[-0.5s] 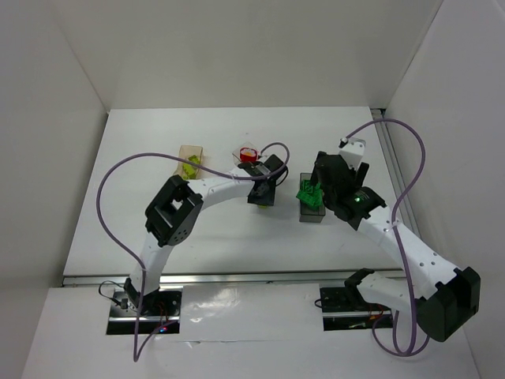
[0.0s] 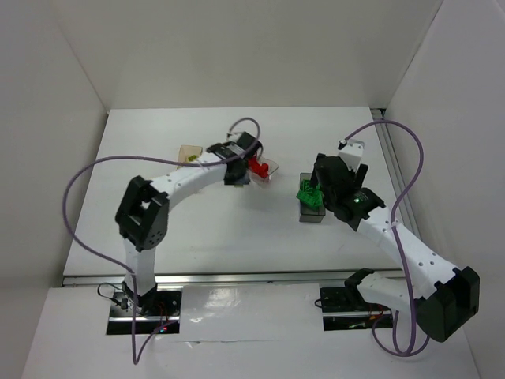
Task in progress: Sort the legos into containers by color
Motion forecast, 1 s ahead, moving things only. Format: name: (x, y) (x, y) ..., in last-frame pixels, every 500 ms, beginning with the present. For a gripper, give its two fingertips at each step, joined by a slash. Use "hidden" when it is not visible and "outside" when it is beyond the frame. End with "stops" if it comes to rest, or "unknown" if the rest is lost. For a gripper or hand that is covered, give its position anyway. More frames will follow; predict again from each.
lime green lego brick: (238, 185) (207, 176) (189, 171)
robot's left gripper: (233, 182)/(241, 182) (176, 164)/(185, 160) (177, 168)/(200, 160)

